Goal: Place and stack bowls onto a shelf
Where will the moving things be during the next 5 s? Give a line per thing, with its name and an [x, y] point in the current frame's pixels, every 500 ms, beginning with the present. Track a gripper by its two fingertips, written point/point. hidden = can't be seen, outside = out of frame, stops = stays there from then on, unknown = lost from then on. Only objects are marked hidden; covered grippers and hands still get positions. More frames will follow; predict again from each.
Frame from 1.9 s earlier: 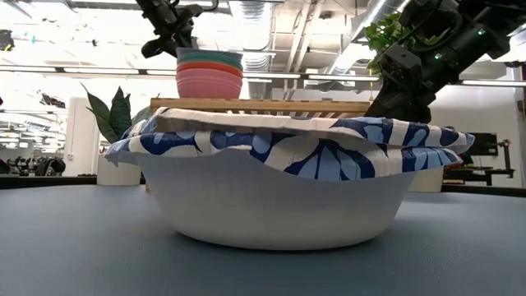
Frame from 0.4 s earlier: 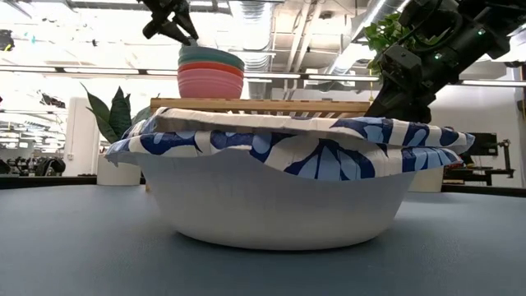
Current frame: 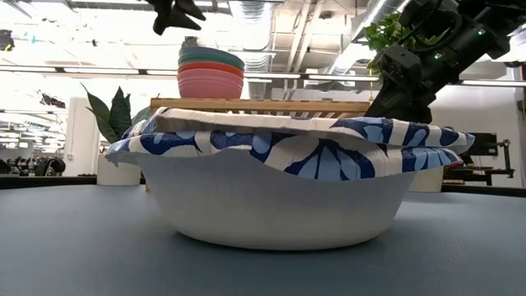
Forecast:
robot's left gripper: [202, 28]/[206, 20] [201, 53]/[205, 45] [203, 45]/[207, 37] outside outside [153, 22]/[146, 6] [147, 32]/[139, 17] [136, 44]/[129, 29] [140, 63]/[134, 49] [144, 66]/[139, 52] [139, 95]/[136, 79]
robot's right gripper: [365, 118]/[373, 129] [365, 118]/[373, 129] [365, 118]/[373, 129] [350, 89]/[354, 104] [368, 5]/[364, 25] [405, 2]/[398, 23] [417, 7]/[409, 29] [414, 28]/[407, 49] [412, 38]/[405, 59] [407, 61]/[402, 79] [406, 72]/[402, 90]

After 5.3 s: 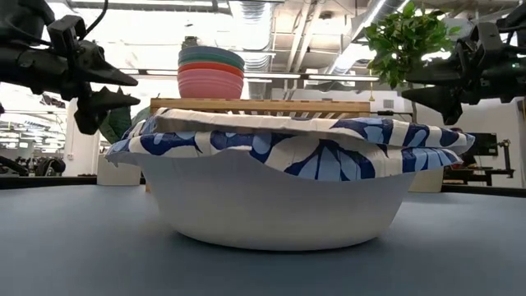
robot's left gripper: [138, 100]/[136, 84] [138, 100]/[136, 85] [138, 100]/[136, 85] [142, 102]/[141, 90] [142, 103]/[143, 93] [141, 93]/[145, 81] [141, 54]/[140, 38] outside outside outside [222, 52]/[209, 46]
robot's right gripper: [407, 80]/[403, 97] [407, 81]/[403, 98] [407, 82]/[403, 99] [407, 82]/[403, 99] [408, 80]/[403, 97] outside/[422, 10] outside outside outside outside/[380, 13] [411, 11]/[401, 48]

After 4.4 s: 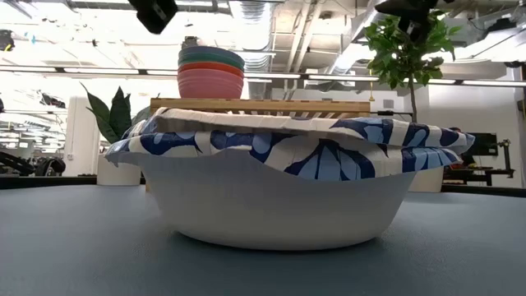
robot's left gripper: outside [214, 39]/[201, 30] [256, 99]/[246, 103] [272, 138]/[264, 145] [266, 146]/[257, 152] [261, 163]/[252, 170] [262, 161]/[252, 168] [259, 162]/[254, 167] [257, 163]/[256, 164] [259, 155]/[258, 156] [272, 132]/[271, 134]
robot's right gripper: outside/[377, 14] [403, 4]/[394, 40] [423, 20]/[412, 58] [422, 17]/[412, 55] [419, 20]/[410, 57] stops

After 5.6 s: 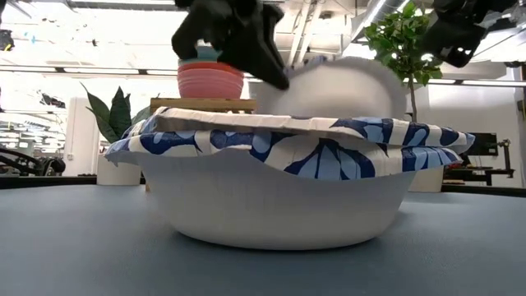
blue-patterned paper bowl: [330, 107] [333, 55] [328, 32] [315, 48] [307, 68] [309, 79] [311, 90] stops
robot's left gripper: [285, 84]/[284, 85] [290, 36]/[289, 38] outside [290, 36]/[290, 36] [291, 53]/[291, 53] [295, 75]/[295, 75] [295, 68]/[292, 76] [293, 44]/[291, 58] outside [257, 65]/[260, 54] [251, 122]/[260, 113]
robot's right gripper: [441, 8]/[425, 50] outside/[468, 37] outside/[473, 36] outside/[472, 36] outside/[472, 36] outside/[473, 39] outside/[475, 38] outside/[476, 40] outside/[476, 40] outside/[475, 40] outside/[468, 37]

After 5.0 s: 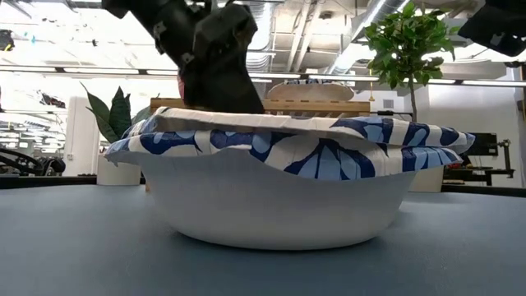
blue-patterned paper bowl: hidden hidden hidden hidden hidden hidden hidden [368, 158] [391, 127] [402, 96] [394, 53]
robot's left gripper: [251, 122]/[260, 113] [252, 130]/[264, 120] [251, 132]/[265, 121] [253, 142]/[269, 130] [255, 168]/[272, 159] [263, 177]/[279, 166] [280, 162]/[280, 161] [294, 145]/[294, 145] [315, 119]/[315, 119] [319, 113]/[319, 113] [327, 83]/[327, 83]
robot's right gripper: outside/[468, 37] [477, 0]/[461, 44] [464, 16]/[452, 54] [452, 26]/[444, 60] [452, 28]/[445, 62] [453, 31]/[446, 64] [453, 31]/[446, 64] [463, 32]/[454, 65] [481, 76]/[482, 98] outside/[524, 92] outside

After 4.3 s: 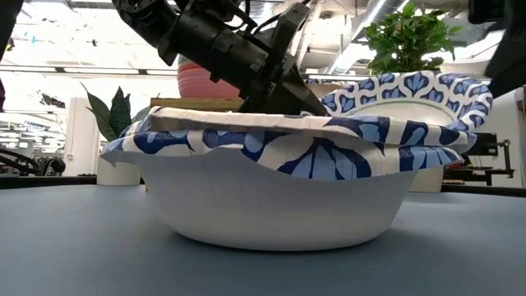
blue-patterned paper bowl: [405, 113] [397, 70] [389, 27] [370, 4] [354, 9] [340, 15] [331, 18] [348, 12] [365, 3] [341, 3] [323, 15]
robot's left gripper: [320, 111]/[321, 111] [322, 101]/[322, 101] [329, 50]/[330, 50] [324, 9]/[324, 9] [312, 29]/[312, 29] [301, 27]/[301, 27] [301, 30]/[301, 30] [302, 25]/[302, 25] [330, 3]/[330, 3] outside [276, 19]/[276, 19]
robot's right gripper: [492, 74]/[492, 98] outside outside outside outside/[444, 27] [414, 3]/[422, 26] [414, 4]/[422, 26] stops

